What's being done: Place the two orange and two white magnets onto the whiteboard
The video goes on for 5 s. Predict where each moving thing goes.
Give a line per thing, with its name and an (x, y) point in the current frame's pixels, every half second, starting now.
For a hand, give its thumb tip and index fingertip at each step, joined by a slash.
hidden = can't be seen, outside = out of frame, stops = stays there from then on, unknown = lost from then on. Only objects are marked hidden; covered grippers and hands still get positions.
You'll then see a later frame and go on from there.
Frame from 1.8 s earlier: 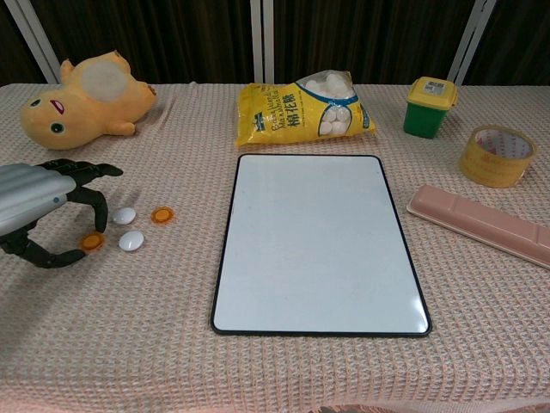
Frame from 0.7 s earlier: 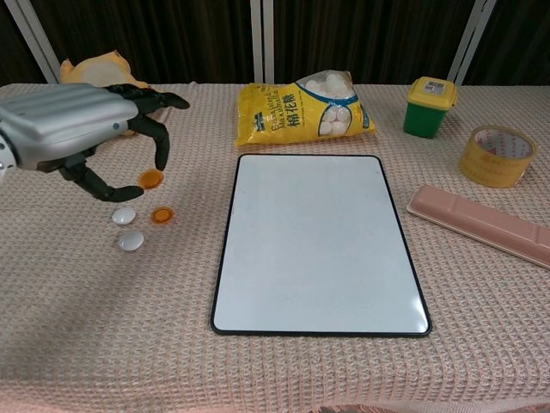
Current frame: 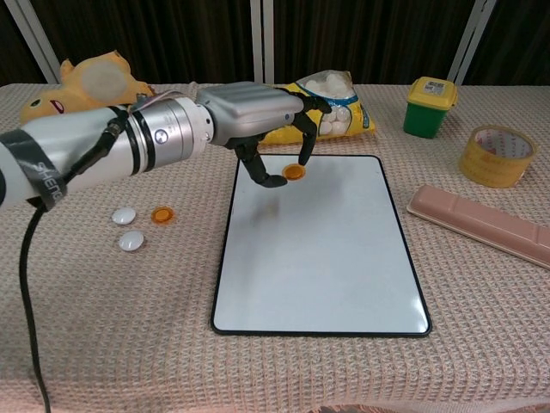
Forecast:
orange round magnet: (294, 172) (309, 189) (315, 196) stops
orange round magnet: (162, 215) (162, 215) (162, 215) (162, 215) (162, 215) (163, 215) (164, 214) (164, 214) (172, 203) (228, 180) (272, 190)
silver and black robot hand: (285, 181)/(302, 163) (297, 188)/(330, 149) (237, 195)/(273, 151) (168, 211)/(199, 174) (153, 222)/(180, 193) (156, 224)/(178, 200) (156, 225)/(176, 204) (157, 225)/(174, 206) (166, 213)/(182, 195) (221, 189)/(238, 173) (266, 199)/(282, 184)

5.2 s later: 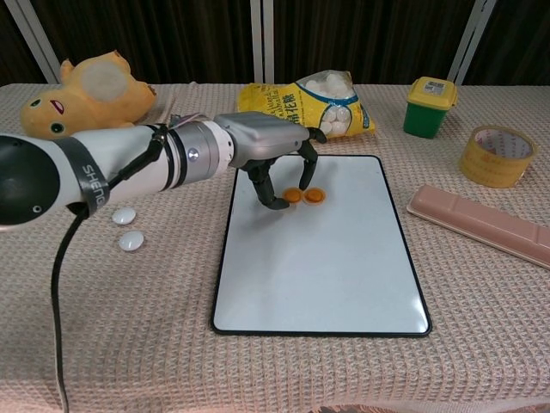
white round magnet: (124, 216) (124, 216) (124, 216) (124, 216) (124, 216) (124, 216) (124, 216) (124, 216) (124, 216) (122, 215) (165, 202)
silver and black robot hand: (287, 204)/(302, 188) (284, 205)/(298, 189) (287, 205)/(302, 189) (289, 203)/(309, 184) (262, 189)/(287, 165) (185, 183)/(212, 151) (106, 216)/(135, 181) (115, 231)/(143, 197) (119, 230)/(136, 207) (118, 227)/(131, 208) (160, 215)/(174, 196)

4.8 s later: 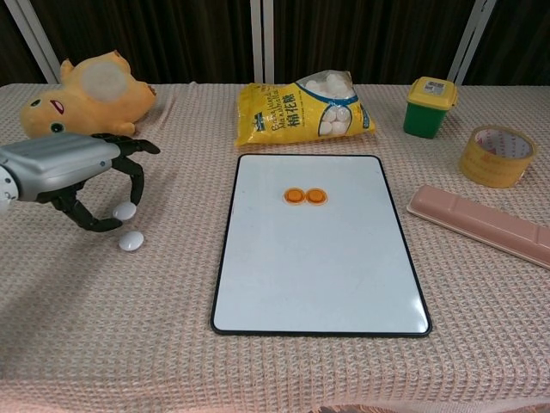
white round magnet: (125, 211) (211, 193) (283, 198) (309, 210) (312, 217) stops
silver and black robot hand: (120, 223)/(134, 204) (205, 205)/(221, 186) (277, 210)/(293, 192) (303, 222)/(319, 204) (305, 225)/(323, 207) (298, 219)/(326, 191) (229, 219)/(262, 183) (151, 234)/(184, 195) (121, 249)/(148, 214) (122, 255)/(144, 226) (126, 251)/(143, 231)

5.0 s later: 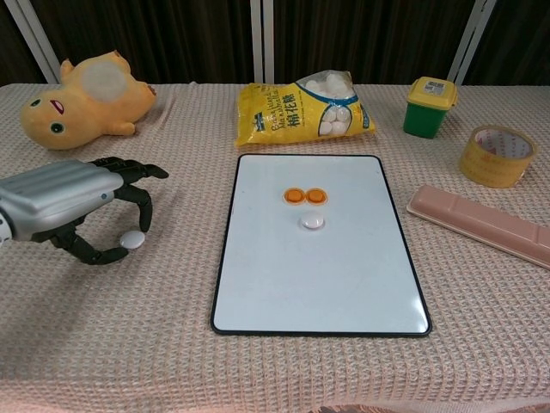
white round magnet: (132, 240) (134, 238) (167, 225) (236, 215) (275, 216) (283, 218) (285, 219) stops
silver and black robot hand: (126, 251)/(143, 231) (129, 249)/(145, 229) (162, 236)/(178, 217) (231, 226)/(247, 208) (270, 226)/(286, 208) (278, 228)/(293, 211) (280, 229)/(294, 212) (282, 228)/(298, 210) (283, 229)/(309, 201) (260, 220)/(298, 170) (186, 186)/(224, 115)

